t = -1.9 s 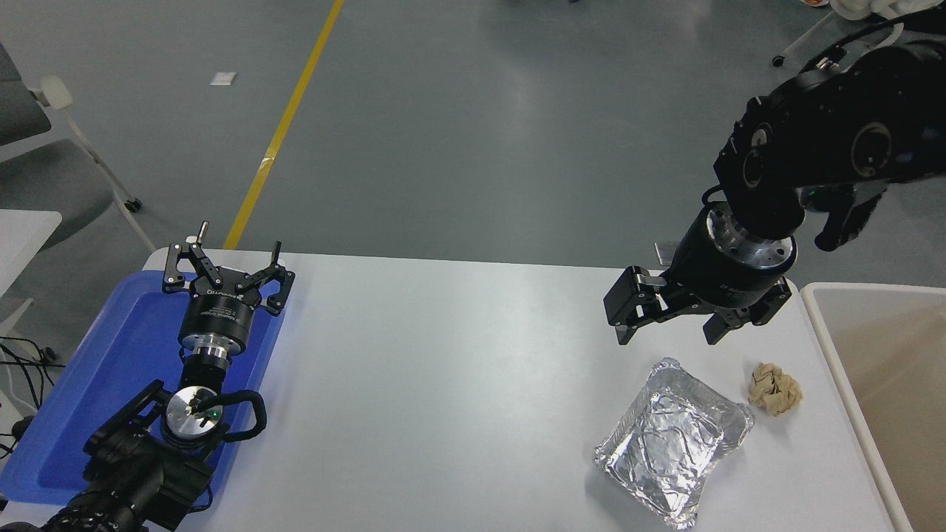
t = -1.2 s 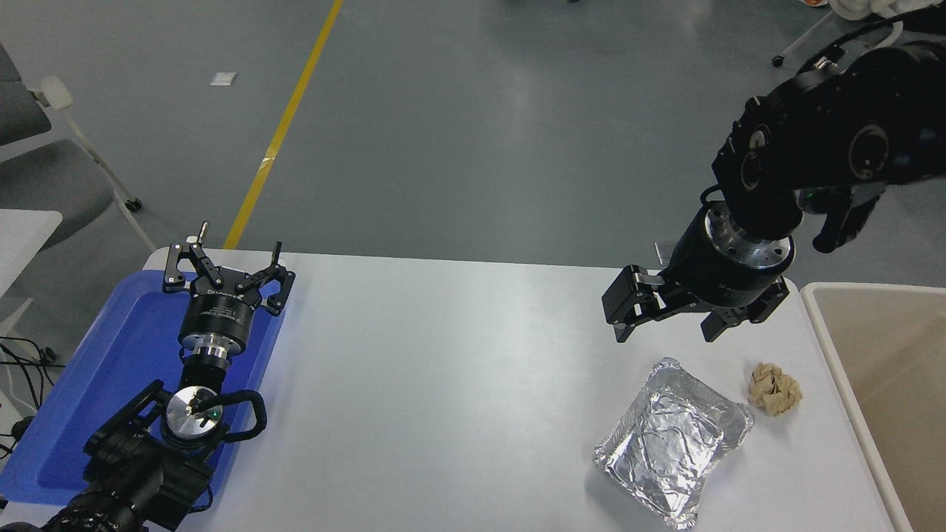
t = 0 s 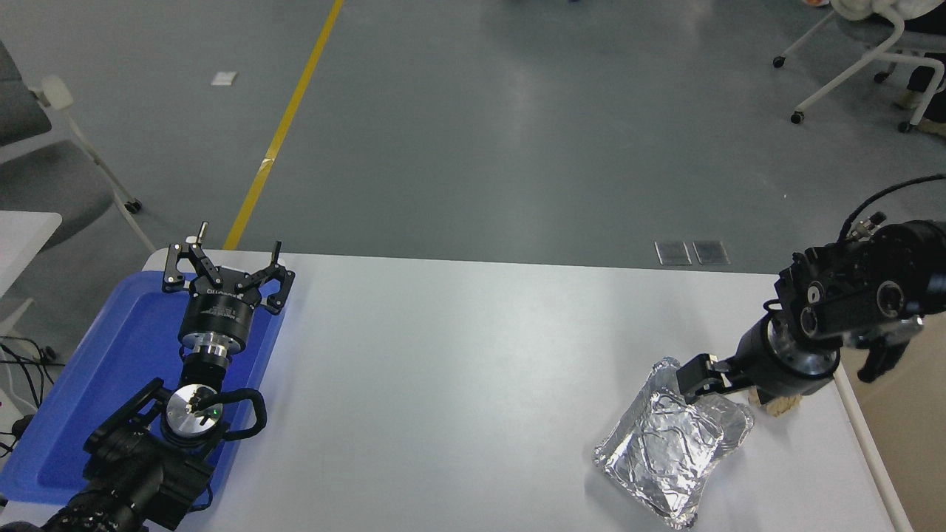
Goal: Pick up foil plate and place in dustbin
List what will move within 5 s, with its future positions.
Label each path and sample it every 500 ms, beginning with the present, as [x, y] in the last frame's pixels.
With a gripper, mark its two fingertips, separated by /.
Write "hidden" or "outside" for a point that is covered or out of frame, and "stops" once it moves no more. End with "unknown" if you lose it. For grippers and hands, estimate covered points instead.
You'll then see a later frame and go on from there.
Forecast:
silver foil tray: [673, 440] [673, 440] [673, 440] [674, 443] [680, 454] [685, 444] [697, 401] [710, 354] [727, 322] [748, 295] [771, 274]
robot's right gripper: [694, 393]/[764, 393] [701, 441]/[768, 449] [701, 456]/[760, 469] [712, 462]/[728, 466] [715, 447]/[715, 447] [723, 438]/[723, 438] [738, 387]/[738, 387] [751, 329]/[751, 329] [761, 296]/[761, 296] [782, 264]/[782, 264] [795, 231]/[795, 231]

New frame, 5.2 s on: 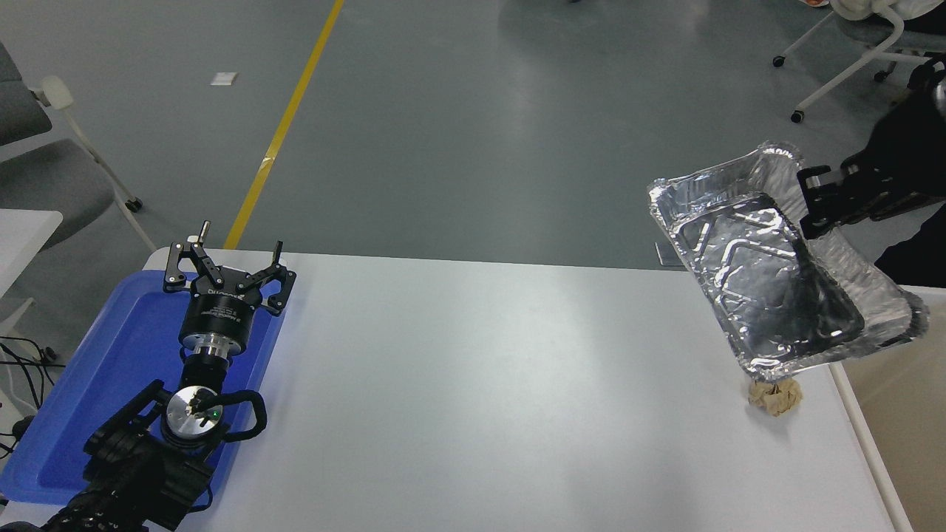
silver foil tray: [780, 266] [919, 265] hidden hidden hidden [937, 399] hidden hidden hidden hidden hidden
robot's right gripper: [824, 224]/[824, 224] outside outside outside outside outside outside [914, 271]/outside [873, 225]/[941, 250] [840, 229]/[916, 239] [798, 247]/[875, 246]

